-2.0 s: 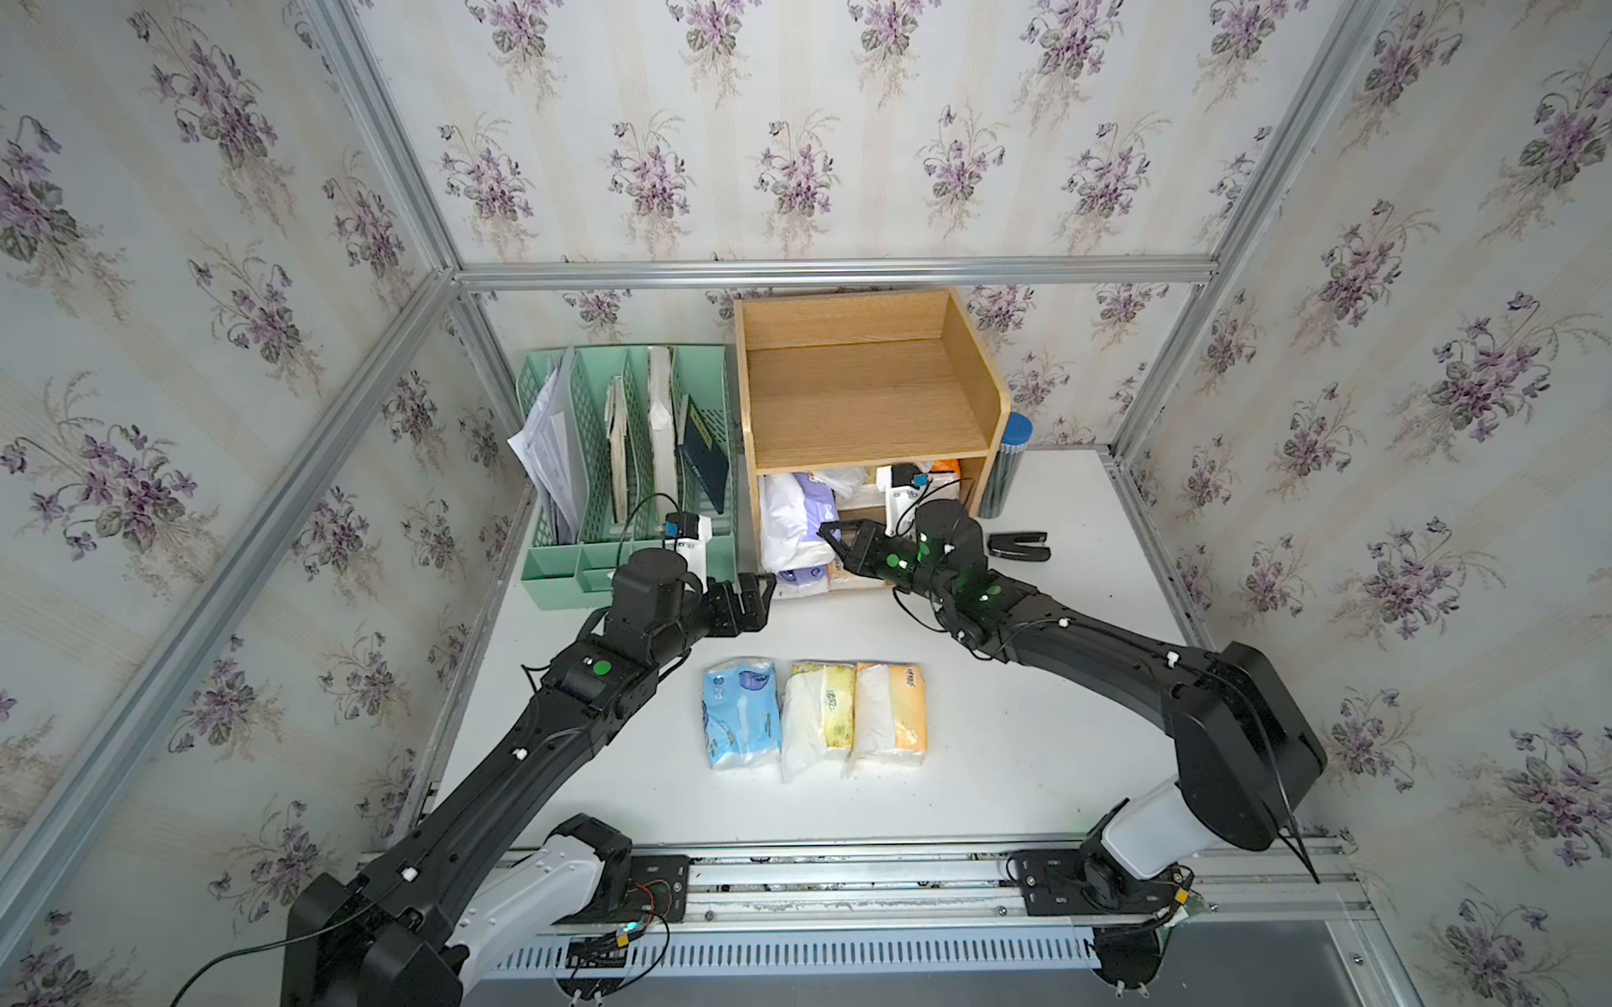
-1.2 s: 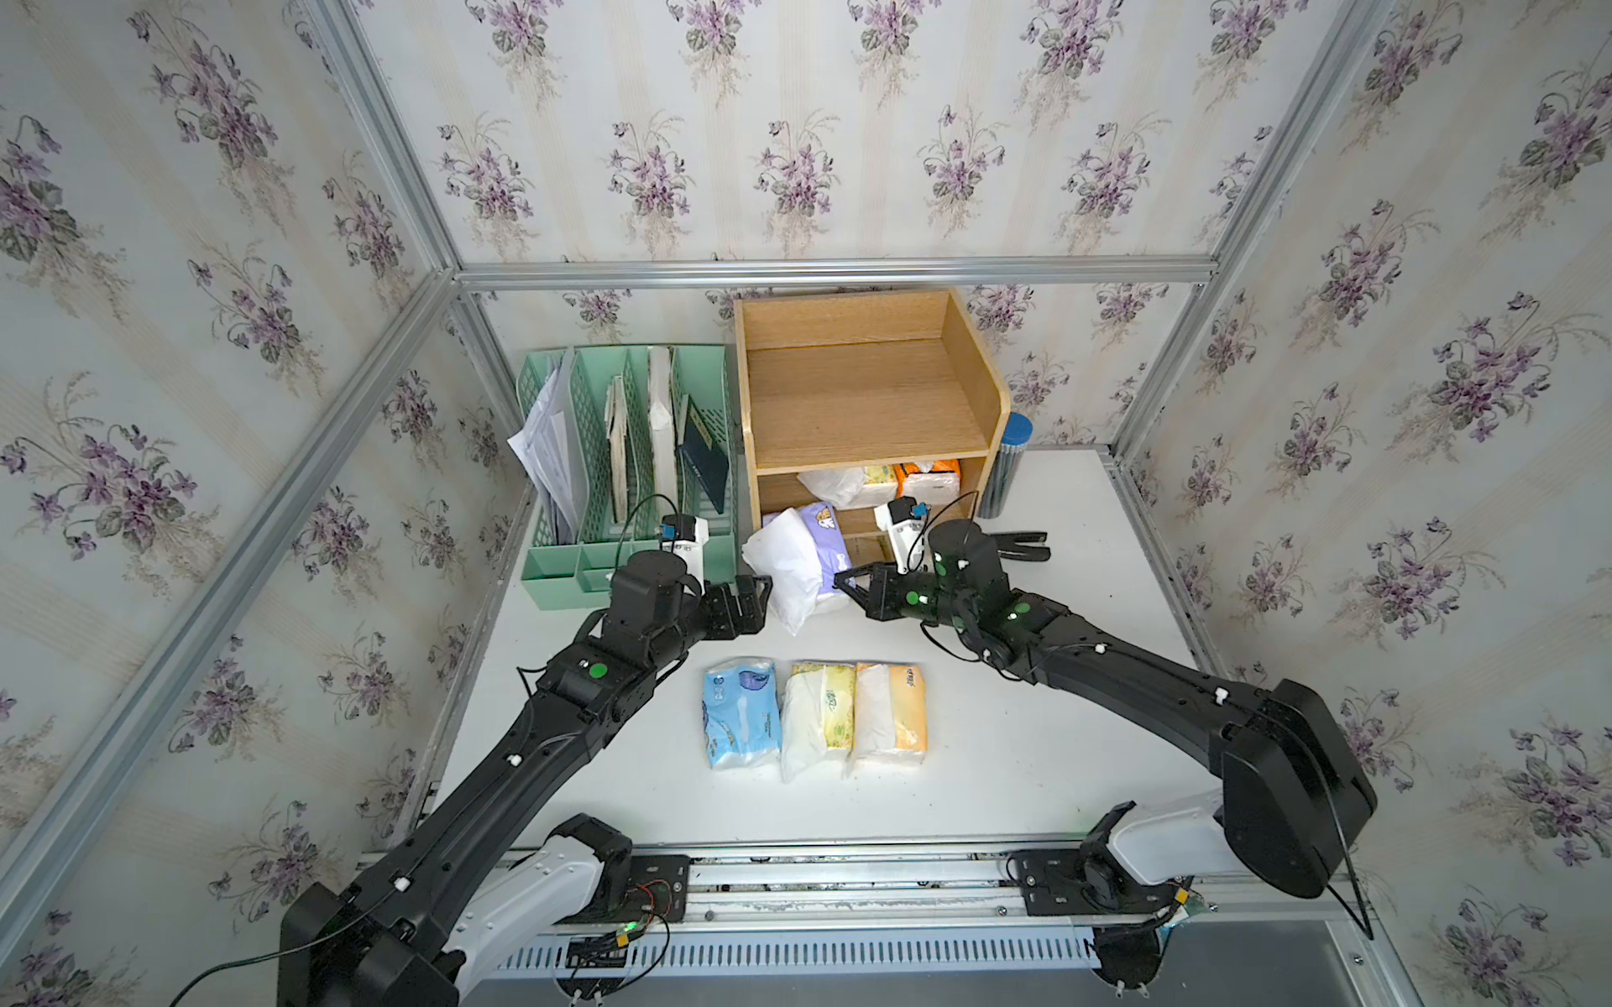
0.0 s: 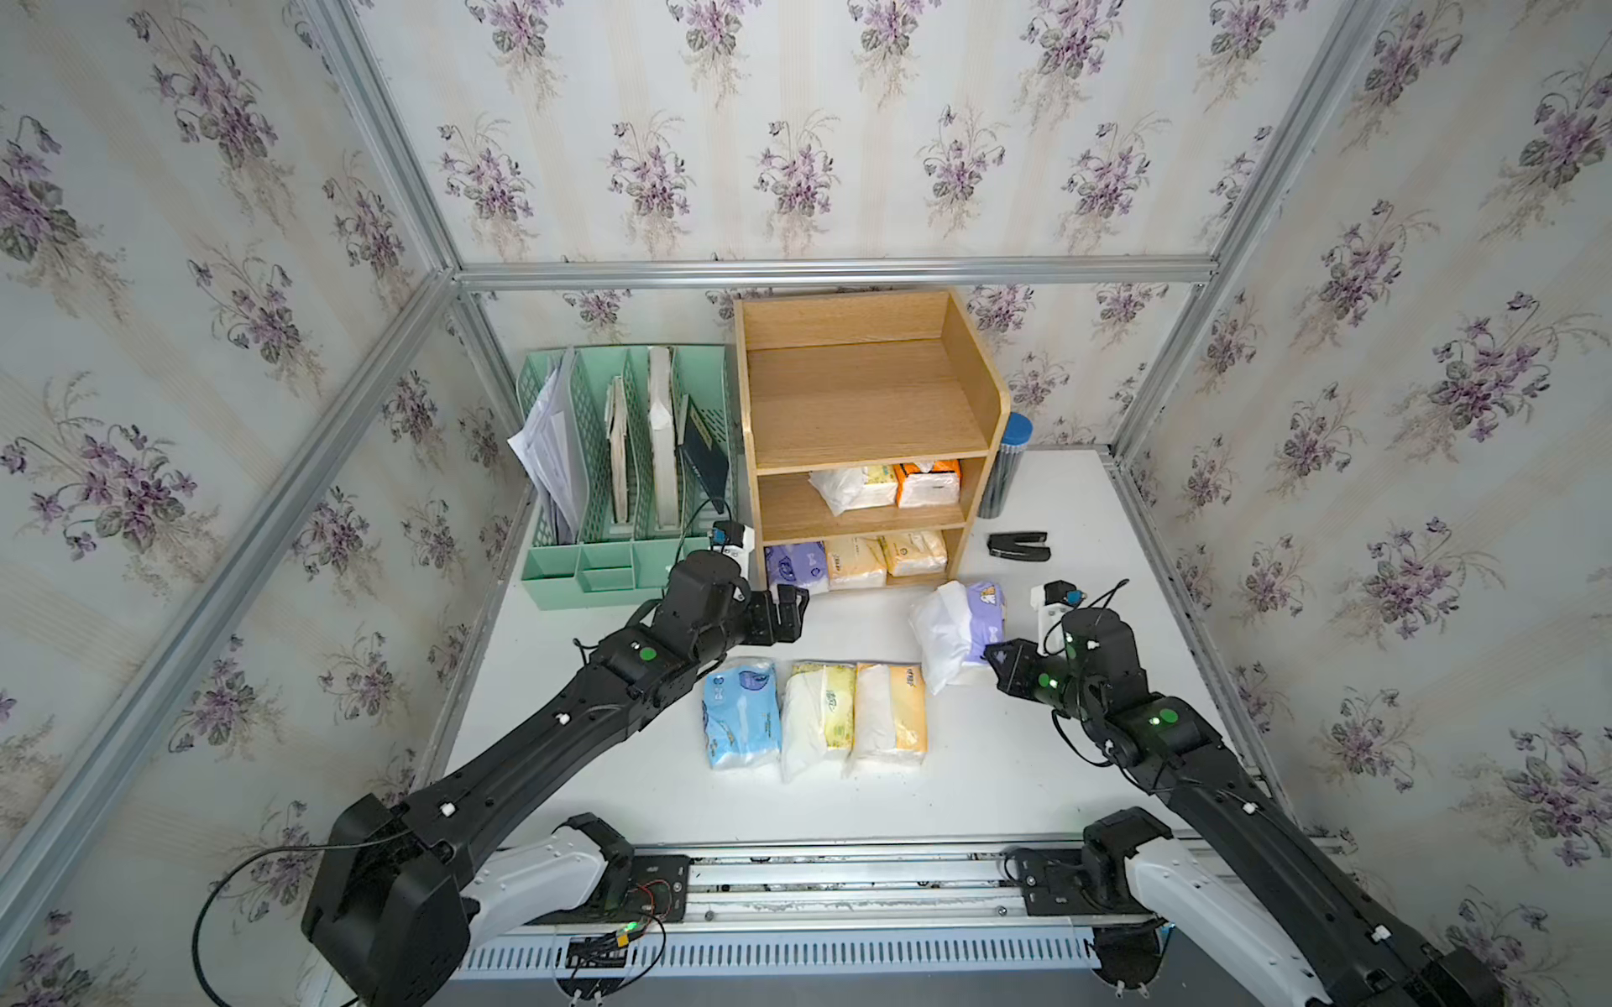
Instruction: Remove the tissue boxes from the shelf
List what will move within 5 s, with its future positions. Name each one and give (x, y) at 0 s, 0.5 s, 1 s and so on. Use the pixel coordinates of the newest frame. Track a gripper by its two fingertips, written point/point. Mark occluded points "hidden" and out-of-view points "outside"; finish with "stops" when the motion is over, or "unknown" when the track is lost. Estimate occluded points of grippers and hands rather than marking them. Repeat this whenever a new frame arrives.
purple and white tissue pack: (965, 624) (975, 660) (977, 670) (967, 693) (960, 705) stops
robot's left gripper: (748, 594)/(806, 595) (749, 589)/(808, 590) (731, 593)/(792, 595) (717, 608)/(779, 609) (723, 604)/(784, 605) (748, 554)/(808, 557) (767, 548)/(825, 556) (751, 562)/(810, 572) (741, 574)/(801, 584) (734, 587)/(793, 599) (734, 584)/(794, 596)
robot's right gripper: (988, 650)/(994, 652) (992, 682)/(1013, 692) (988, 622)/(1031, 644) (951, 641)/(981, 651) (962, 619)/(992, 630) (911, 542)/(927, 554) (892, 501)/(907, 519) (855, 492)/(872, 513) (847, 473)/(865, 497) (848, 484)/(852, 489) (826, 509)/(828, 510)

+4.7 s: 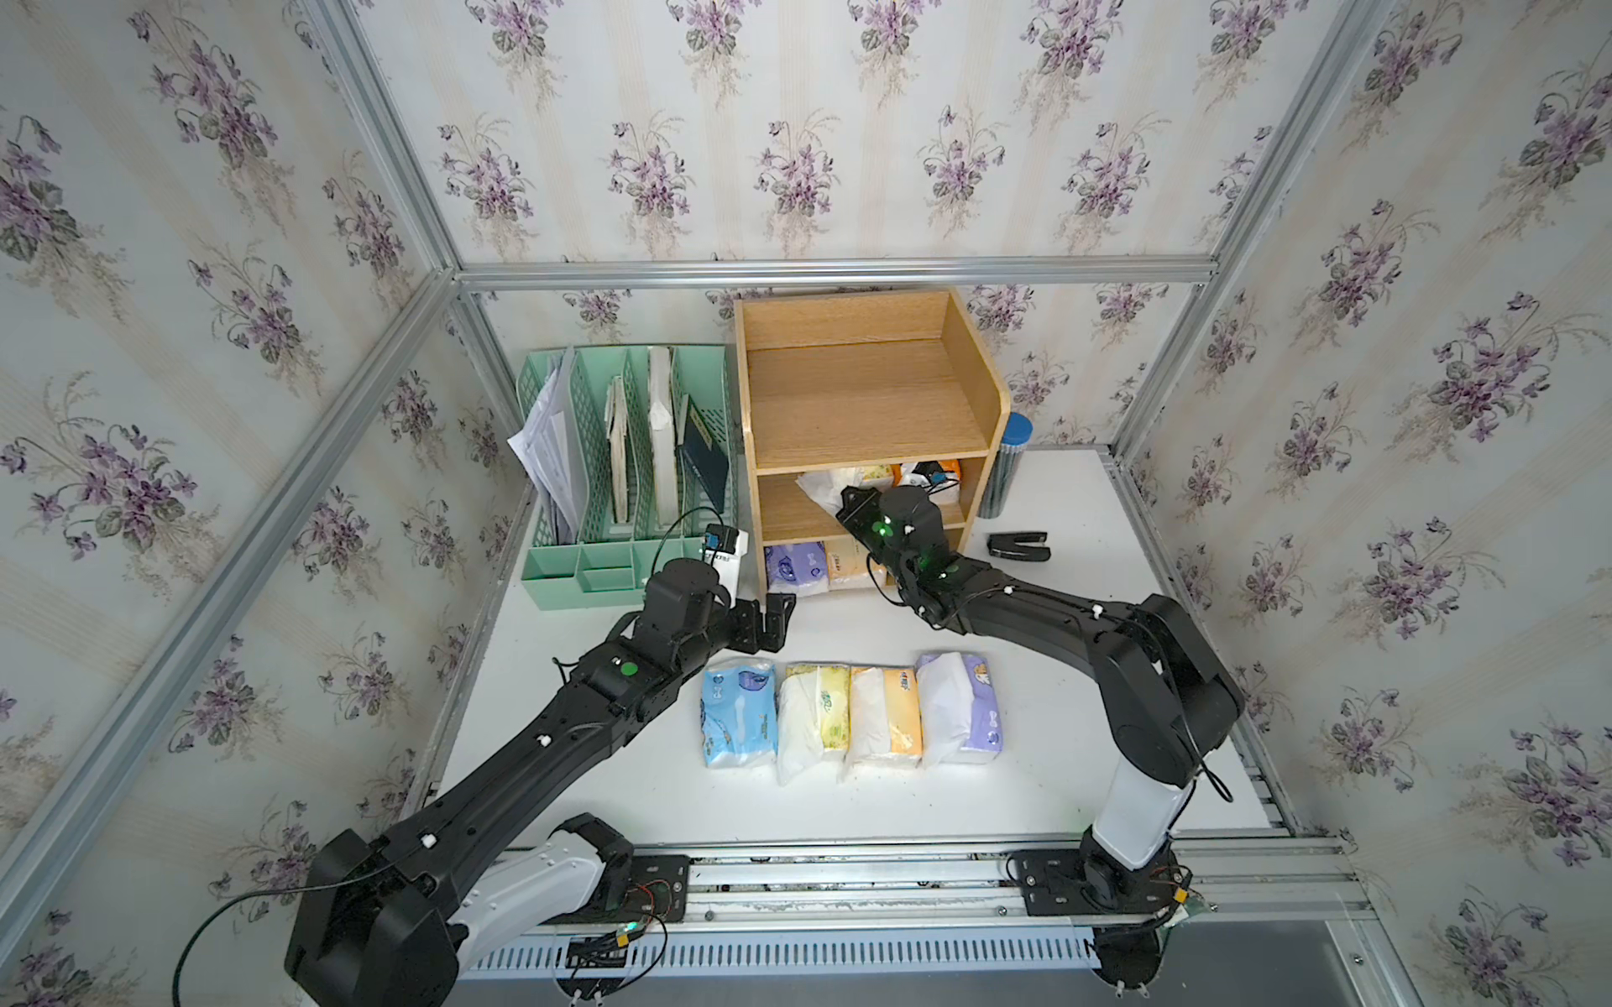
yellow and white tissue pack: (849, 476) (840, 480) (834, 484) (834, 485) (831, 485) (829, 486) (830, 505) (862, 545) (931, 589) (959, 605) (958, 615)
robot's right gripper: (844, 491)/(845, 493) (827, 514)/(829, 516) (866, 491)/(890, 510) (866, 494)/(891, 509) (855, 492)/(881, 505) (856, 494)/(861, 496) (860, 511)/(862, 512) (888, 562)/(891, 562) (962, 607)/(965, 607) (993, 631)/(997, 632) (988, 605)/(1025, 619)

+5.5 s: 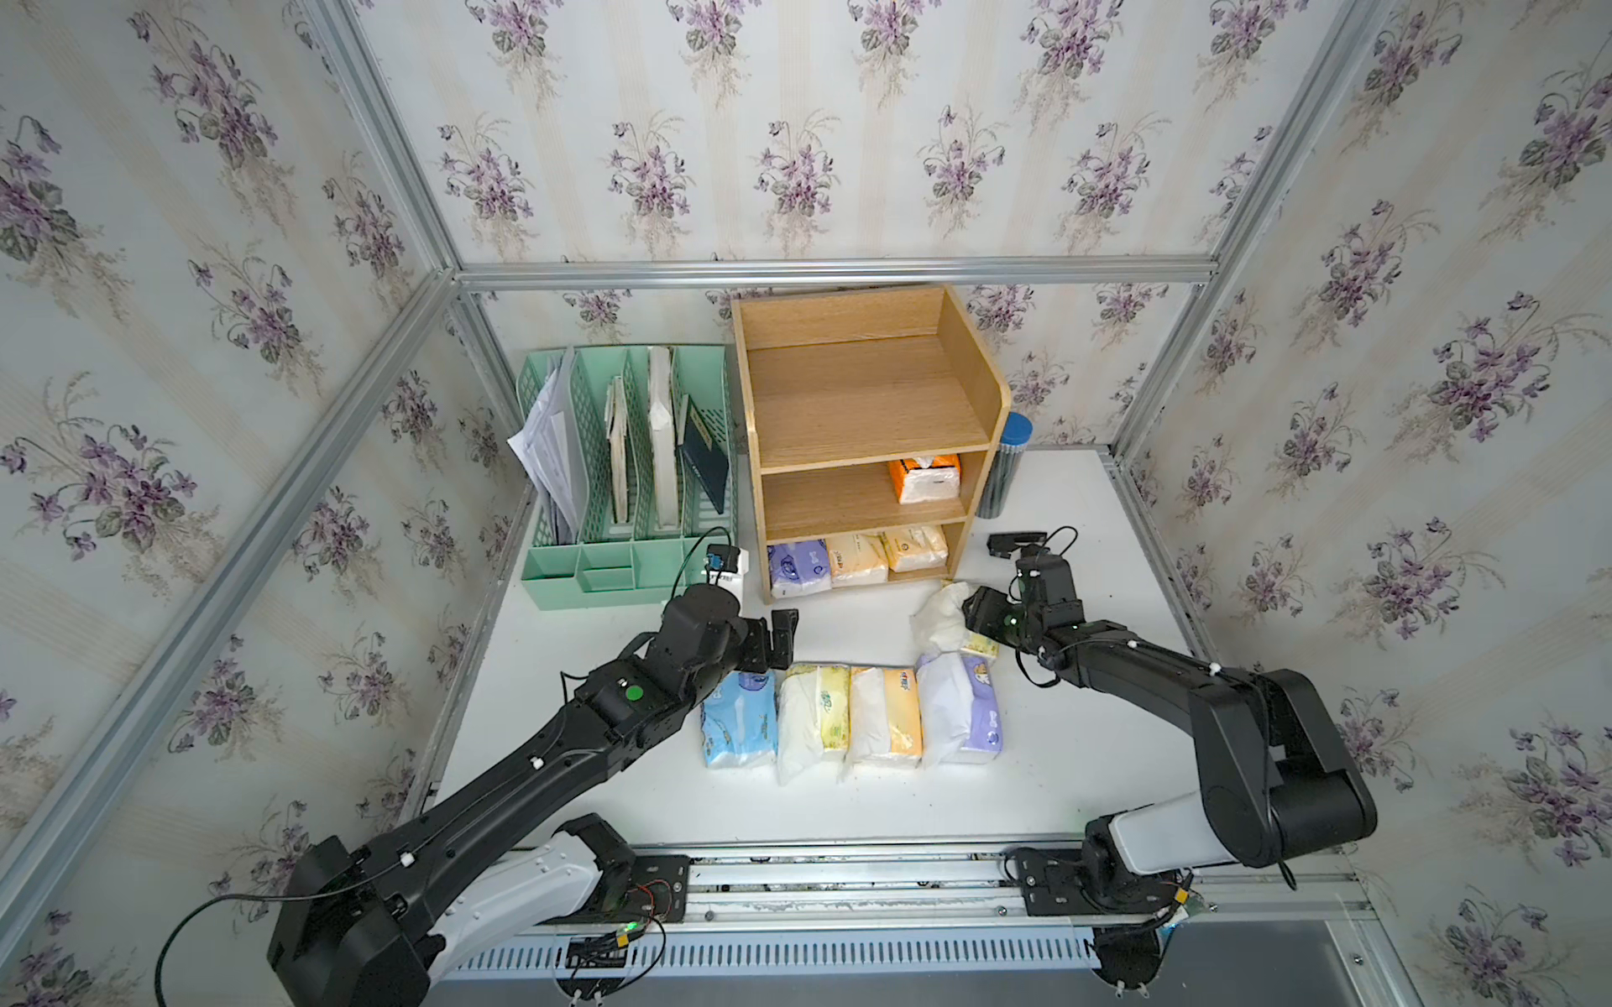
purple patterned tissue pack: (798, 554) (798, 554) (798, 554) (798, 554) (798, 554) (798, 554) (798, 554) (801, 555) (815, 558) (827, 561) (831, 561)
robot's left gripper: (733, 608)/(796, 615) (732, 603)/(796, 610) (732, 549)/(796, 556) (757, 541)/(817, 555) (760, 542)/(819, 556) (765, 551)/(822, 564) (763, 557)/(820, 568) (747, 540)/(805, 550) (748, 511)/(804, 521) (798, 517)/(850, 535) (799, 519)/(852, 539)
robot's right gripper: (963, 605)/(995, 618) (965, 621)/(994, 630) (952, 546)/(976, 559) (904, 495)/(931, 515) (888, 484)/(919, 506) (899, 481)/(913, 491) (893, 499)/(895, 499) (900, 506)/(930, 515) (919, 529)/(946, 535) (921, 518)/(955, 526) (908, 485)/(956, 501)

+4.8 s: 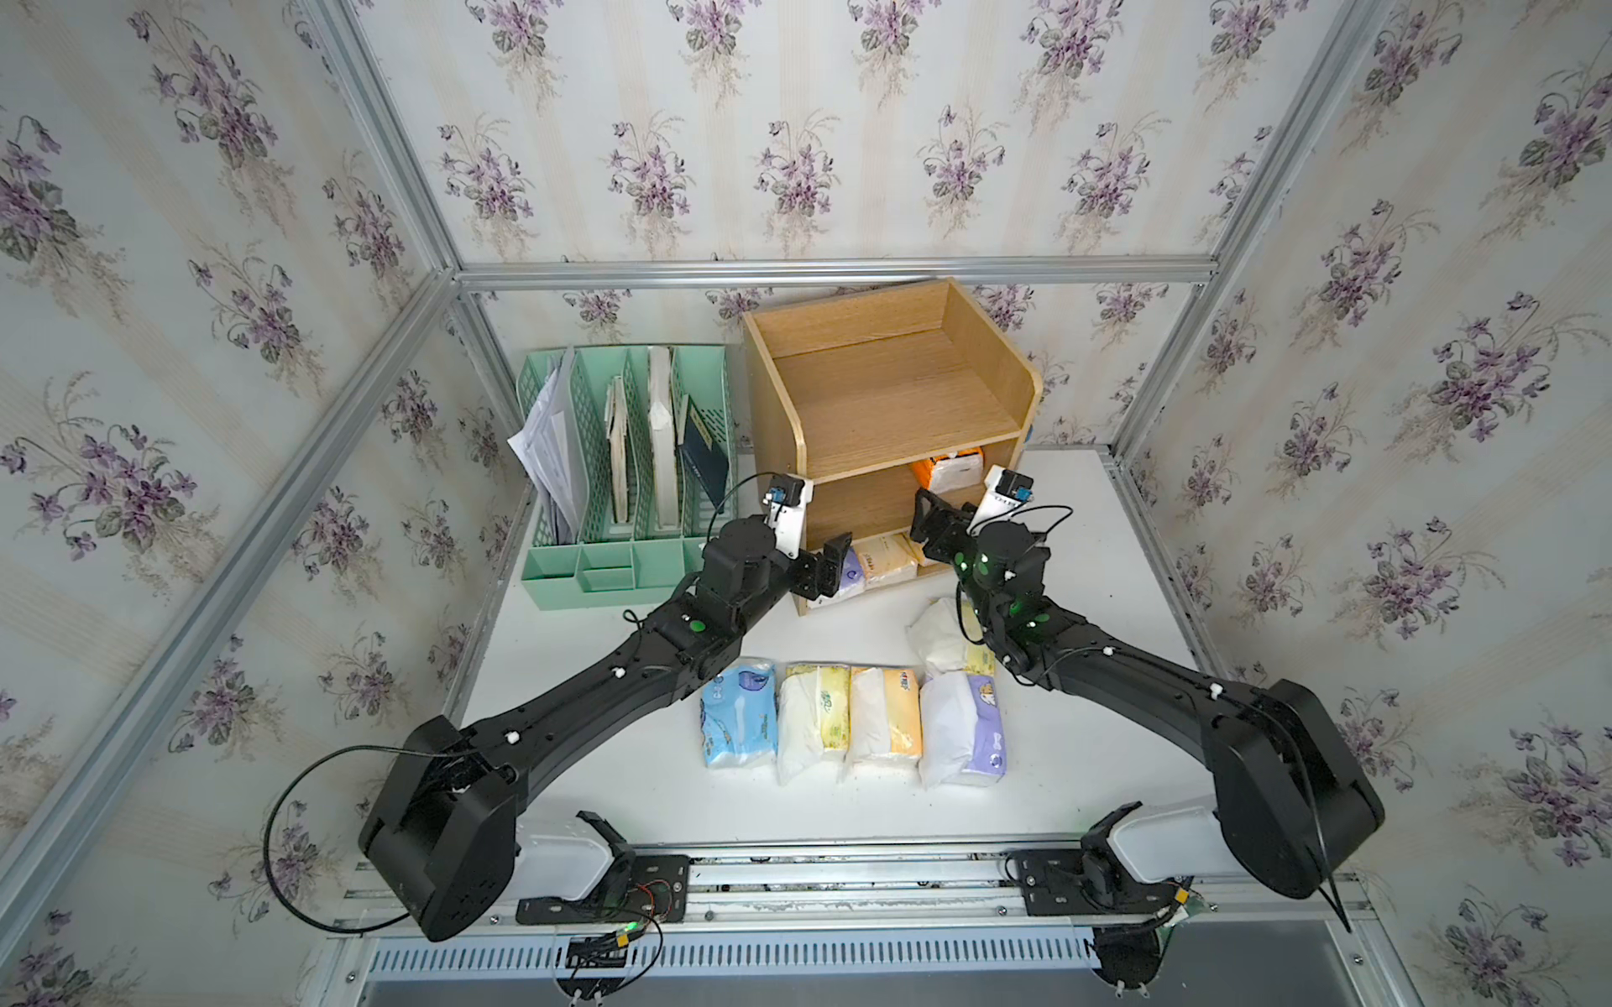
bright orange tissue pack: (944, 458) (944, 458) (942, 456) (942, 456) (942, 456) (942, 456) (930, 453) (916, 457) (918, 496) (930, 553) (1002, 564)
robot's left gripper: (798, 519)/(851, 538) (798, 521)/(851, 542) (797, 539)/(849, 561) (796, 524)/(850, 542) (793, 526)/(845, 540) (798, 537)/(849, 552) (802, 554)/(850, 572) (805, 546)/(854, 564) (791, 525)/(842, 536) (758, 521)/(811, 524) (731, 519)/(786, 519)
robot's right gripper: (920, 491)/(964, 505) (911, 477)/(958, 495) (920, 472)/(939, 479) (937, 492)/(939, 492) (933, 500)/(977, 510) (912, 466)/(963, 482) (913, 442)/(951, 459) (924, 455)/(926, 456) (951, 518)/(953, 518) (958, 583)/(960, 583) (1040, 578)/(1042, 579)

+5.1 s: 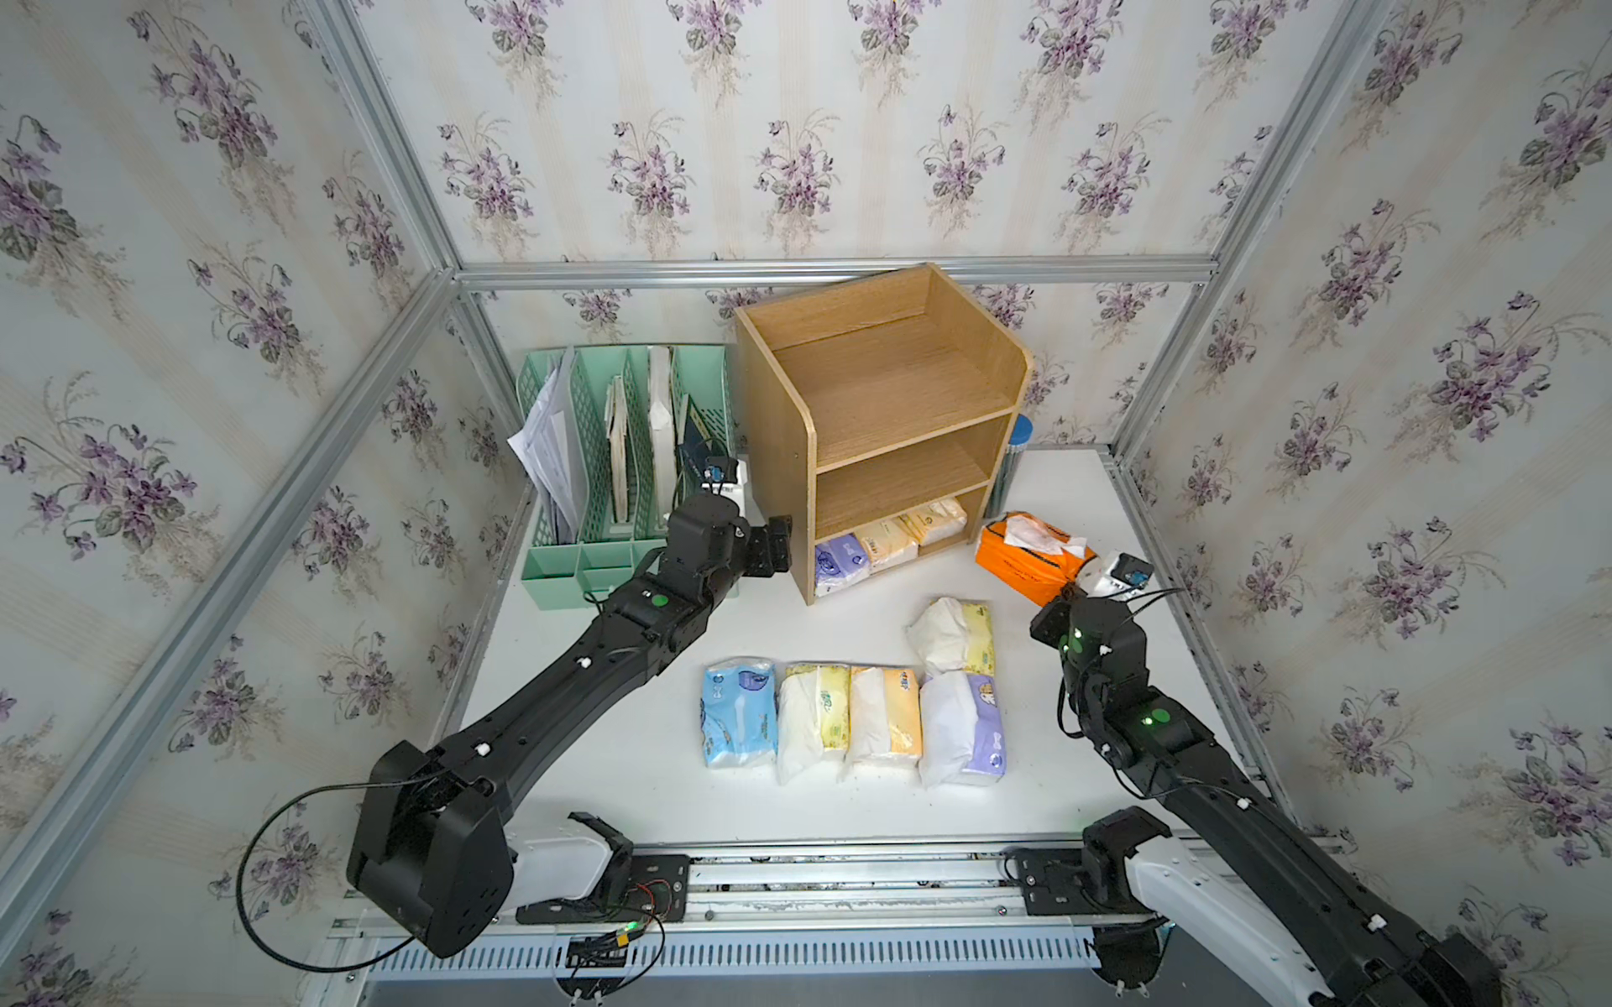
bright orange tissue pack: (1033, 559) (1028, 588) (1023, 618) stops
purple patterned tissue pack: (836, 554) (836, 554) (836, 554) (836, 553) (829, 544) (829, 544) (829, 544) (829, 544) (831, 552) (837, 572) (864, 614)
robot's left gripper: (734, 518)/(790, 520) (740, 519)/(796, 525) (755, 532)/(810, 542) (792, 536)/(849, 548) (774, 517)/(832, 520) (764, 517)/(821, 519) (758, 519)/(814, 522) (766, 530)/(819, 534) stops
robot's right gripper: (1068, 586)/(1070, 587) (1062, 640)/(1071, 646) (1063, 572)/(1103, 598) (1030, 596)/(1057, 610) (1034, 597)/(1066, 613) (917, 585)/(941, 592) (858, 562)/(878, 574) (843, 555)/(863, 568) (848, 560)/(849, 560) (857, 594)/(859, 594) (894, 654)/(896, 654)

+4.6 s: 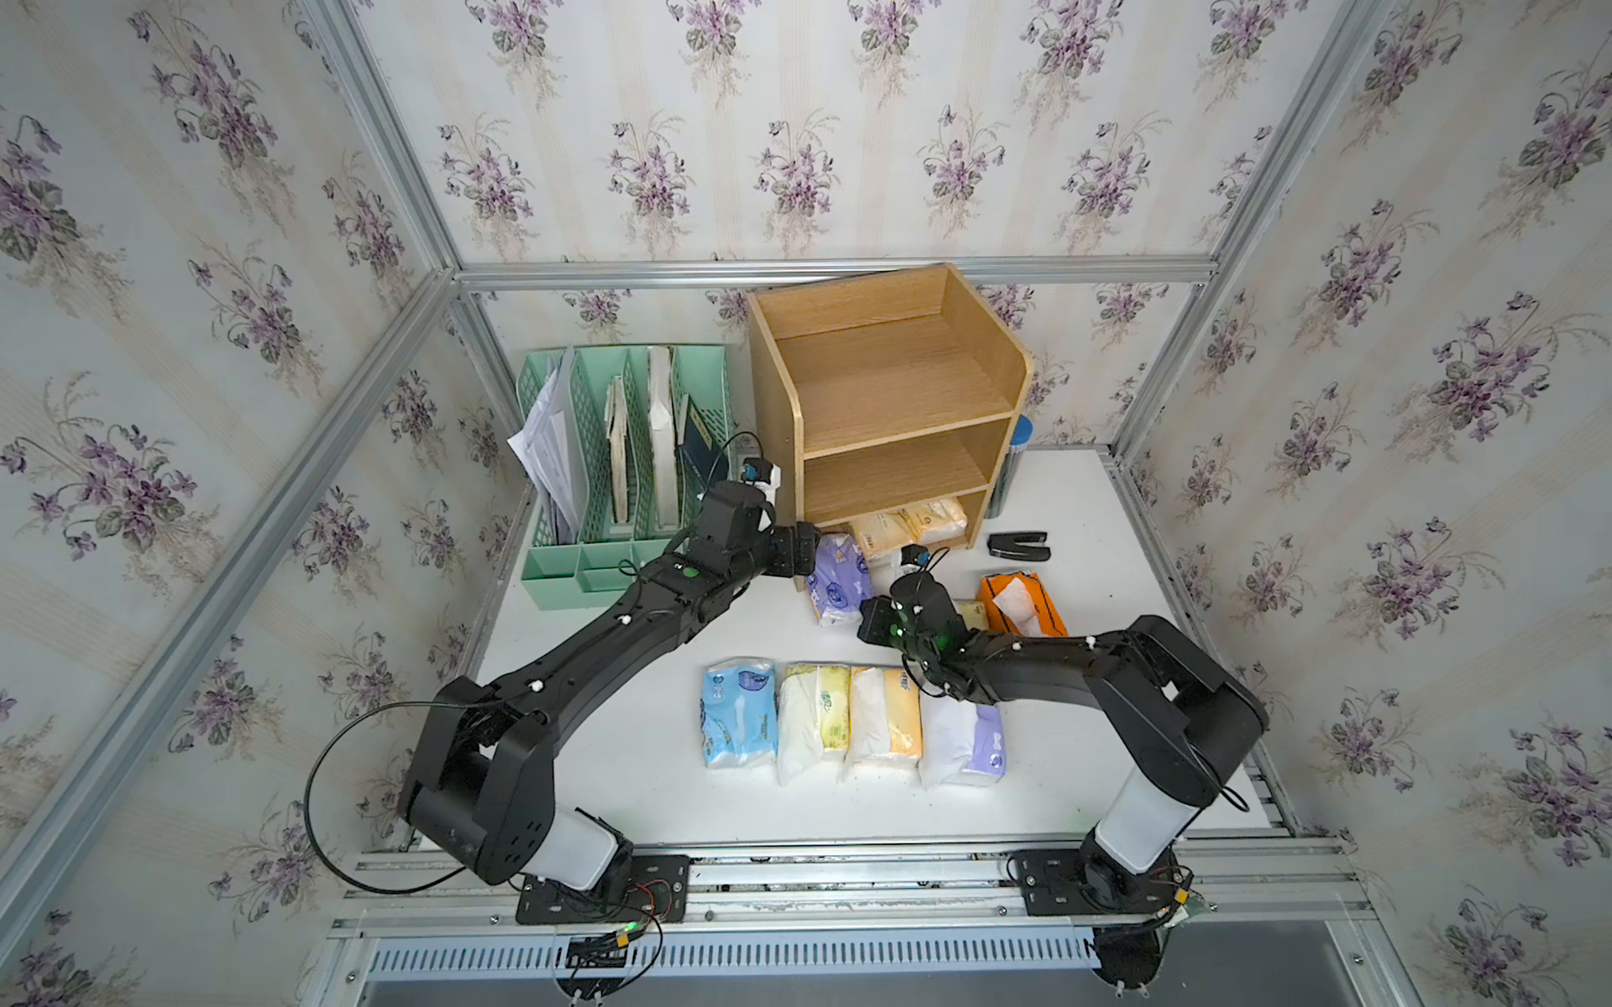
purple patterned tissue pack: (839, 577) (870, 623) (874, 632) (876, 634) (897, 636) (912, 639) stops
pale orange tissue pack: (879, 529) (879, 529) (879, 529) (879, 529) (879, 529) (876, 527) (868, 524) (865, 524) (850, 529) (832, 545) (826, 559)
robot's left gripper: (766, 529)/(819, 533) (773, 534)/(827, 540) (780, 531)/(835, 537) (755, 512)/(811, 512) (749, 508)/(804, 507) (748, 503)/(804, 504) (733, 499)/(787, 496) stops
robot's right gripper: (862, 605)/(864, 606) (897, 661)/(904, 663) (883, 610)/(919, 615) (830, 608)/(861, 608) (869, 609)/(898, 613) (885, 585)/(913, 596) (876, 533)/(898, 554) (861, 526)/(882, 548) (859, 535)/(864, 540) (838, 577)/(847, 584) (862, 565)/(882, 576)

